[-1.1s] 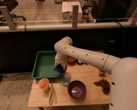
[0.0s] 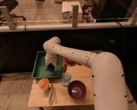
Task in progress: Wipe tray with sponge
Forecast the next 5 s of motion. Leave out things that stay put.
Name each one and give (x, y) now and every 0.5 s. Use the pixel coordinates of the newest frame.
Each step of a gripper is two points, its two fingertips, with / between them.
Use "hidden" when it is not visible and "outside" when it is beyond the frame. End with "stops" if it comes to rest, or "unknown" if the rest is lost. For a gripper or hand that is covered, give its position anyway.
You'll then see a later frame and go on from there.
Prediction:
blue sponge: (50, 68) (50, 69) (50, 69) (51, 68) (48, 69) (50, 72) (49, 68) (46, 69) (48, 73) (50, 69) (48, 69)
robot's right gripper: (51, 67)/(50, 67) (51, 68)/(50, 68) (51, 69)/(50, 69) (52, 67)/(51, 67) (47, 68)/(47, 68) (50, 72)/(49, 72) (50, 67)/(49, 67) (47, 68)/(46, 68) (49, 73)/(48, 73) (51, 68)/(50, 67) (48, 67)/(47, 67)

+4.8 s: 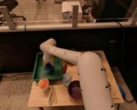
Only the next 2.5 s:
blue sponge: (48, 67) (47, 72) (51, 70) (51, 69) stops
robot's right gripper: (49, 66)/(48, 66) (47, 70)/(46, 71) (51, 69)/(51, 69) (53, 67)/(52, 67) stops

